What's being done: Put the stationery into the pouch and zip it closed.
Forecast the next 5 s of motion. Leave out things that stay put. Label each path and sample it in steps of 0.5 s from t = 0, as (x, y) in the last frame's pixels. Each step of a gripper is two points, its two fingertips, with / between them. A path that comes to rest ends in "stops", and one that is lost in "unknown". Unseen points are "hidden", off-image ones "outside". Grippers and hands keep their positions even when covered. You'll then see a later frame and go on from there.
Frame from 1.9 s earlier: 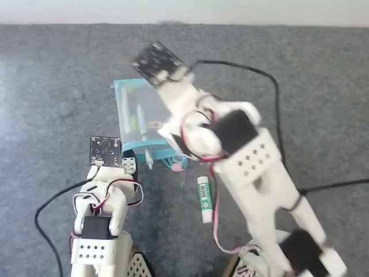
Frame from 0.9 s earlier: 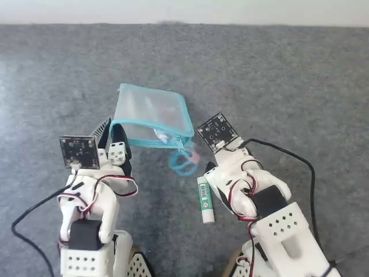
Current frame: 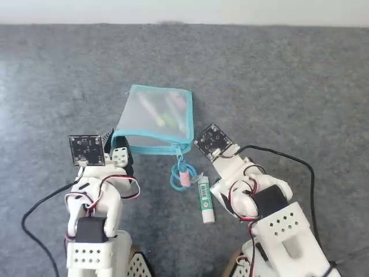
green and white glue stick: (205, 200) (205, 200) hidden hidden (238, 163) (236, 160) (235, 160) (235, 161) (235, 161) (235, 163) (242, 164)
right gripper: (214, 179)/(228, 171) (212, 197)/(228, 189) (204, 200)/(220, 194) (205, 196)/(218, 191) (230, 171)/(241, 167) (231, 165)/(243, 161) (229, 165)/(243, 161) (229, 167)/(244, 162) (230, 169)/(244, 163) (231, 172)/(244, 167) (238, 173)/(250, 169)

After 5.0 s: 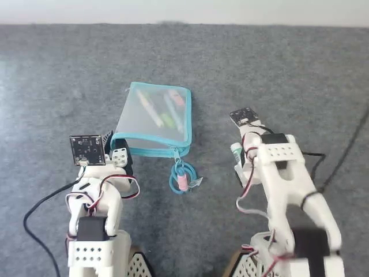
blue mesh zipper pouch: (155, 120) (155, 120) (155, 120) (152, 119) (144, 115) (145, 114) (145, 114) (145, 114) (145, 114) (148, 113) (148, 113)
green and white glue stick: (242, 164) (202, 166) (168, 165) hidden hidden hidden (133, 107) stops
light blue pen: (174, 113) (174, 113) (174, 113) hidden hidden hidden (158, 102) stops
right gripper: (238, 173)/(250, 169) (210, 181)/(218, 172) (175, 177)/(182, 168) (145, 136)/(153, 129) (134, 115)/(142, 107) (142, 123)/(152, 114) (172, 159)/(182, 151) (193, 152)/(203, 144) (182, 152)/(212, 105) (177, 149)/(202, 104) (176, 147)/(197, 107)

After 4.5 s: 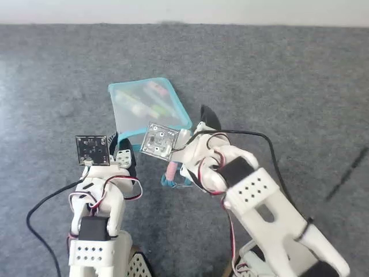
blue mesh zipper pouch: (148, 113) (148, 113) (148, 114) (148, 114) (148, 114) (147, 115) (148, 113) (152, 107) (154, 107) (155, 108) (154, 112)
green and white glue stick: (135, 107) (135, 107) (135, 107) (135, 107) (135, 107) (135, 107) (137, 105) (141, 100) hidden hidden hidden
left gripper: (117, 132)/(124, 138) (117, 132)/(124, 138) (117, 132)/(124, 138) (117, 132)/(124, 138) (117, 132)/(124, 138) (117, 132)/(124, 138) (116, 132)/(127, 137) (115, 133)/(143, 134) (135, 140)/(166, 151) (148, 143)/(182, 159) (152, 141)/(178, 155)
right gripper: (177, 149)/(202, 104) (176, 147)/(197, 107) (175, 145)/(192, 110) (175, 144)/(186, 119) (173, 142)/(183, 124) (174, 136)/(182, 124) (175, 126)/(180, 120) (183, 119)/(187, 114) (182, 118)/(186, 113) (180, 120)/(185, 115) (179, 126)/(184, 121)

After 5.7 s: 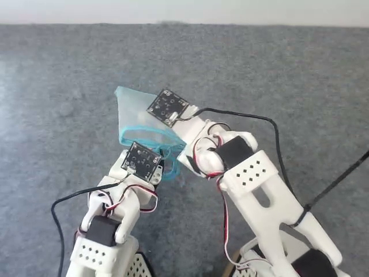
blue mesh zipper pouch: (152, 119) (141, 117) (141, 117) (141, 117) (141, 117) (141, 116) (140, 115) (143, 114) (146, 113) (143, 113) (142, 113)
left gripper: (156, 148)/(161, 150) (137, 143)/(142, 144) (137, 143)/(142, 144) (137, 143)/(142, 144) (137, 143)/(142, 144) (137, 143)/(142, 144) (136, 143)/(142, 144) (136, 143)/(141, 144) (135, 143)/(140, 144) (129, 140)/(135, 142) (129, 140)/(135, 142)
right gripper: (178, 135)/(183, 130) (199, 132)/(204, 128) (187, 140)/(196, 129) (173, 149)/(193, 124) (163, 143)/(185, 118) (160, 141)/(173, 122) (163, 135)/(172, 125) (173, 131)/(181, 123) (184, 127)/(190, 121) (190, 137)/(196, 130) (172, 149)/(182, 134)

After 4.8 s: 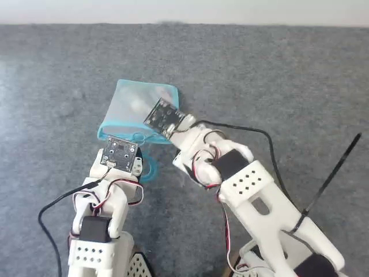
blue mesh zipper pouch: (142, 113) (142, 113) (141, 111) (141, 109) (151, 104) (167, 100) (176, 100) (179, 100) stops
light blue pen: (158, 104) (158, 104) hidden hidden hidden hidden hidden hidden (189, 97) stops
left gripper: (129, 140)/(135, 142) (129, 140)/(135, 142) (129, 139)/(135, 142) (129, 137)/(135, 141) (123, 134)/(130, 138) (120, 132)/(127, 137) (121, 132)/(128, 137) stops
right gripper: (175, 148)/(182, 140) (167, 149)/(183, 126) (161, 136)/(171, 124) (161, 125)/(166, 119) (176, 117)/(181, 112) (196, 110)/(201, 106) (206, 110)/(211, 105) (209, 113)/(213, 108) stops

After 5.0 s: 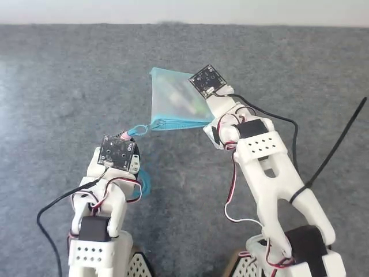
blue mesh zipper pouch: (180, 100) (180, 100) (180, 100) (180, 100) (183, 102) (187, 105) (192, 103) (199, 107) (206, 113) (211, 116) (212, 113)
green and white glue stick: (171, 92) (171, 92) (171, 92) (171, 92) (173, 93) (177, 96) (180, 93) (188, 96) (196, 100) (200, 102) (200, 99)
light blue pen: (189, 97) (189, 97) (189, 97) (189, 97) (191, 98) (195, 102) hidden hidden hidden hidden hidden
left gripper: (124, 132)/(131, 137) (124, 132)/(131, 137) (124, 132)/(131, 137) (124, 132)/(131, 137) (124, 132)/(131, 138) (124, 132)/(131, 138) (134, 135)/(157, 143) (137, 135)/(172, 150) stops
right gripper: (210, 115)/(214, 110) (210, 115)/(214, 110) (210, 114)/(214, 110) (210, 114)/(214, 110) (212, 117)/(217, 113) (215, 124)/(220, 119) (219, 124)/(223, 120) (223, 129)/(228, 124) (221, 143)/(252, 121) (223, 150)/(272, 121) (230, 143)/(277, 123)

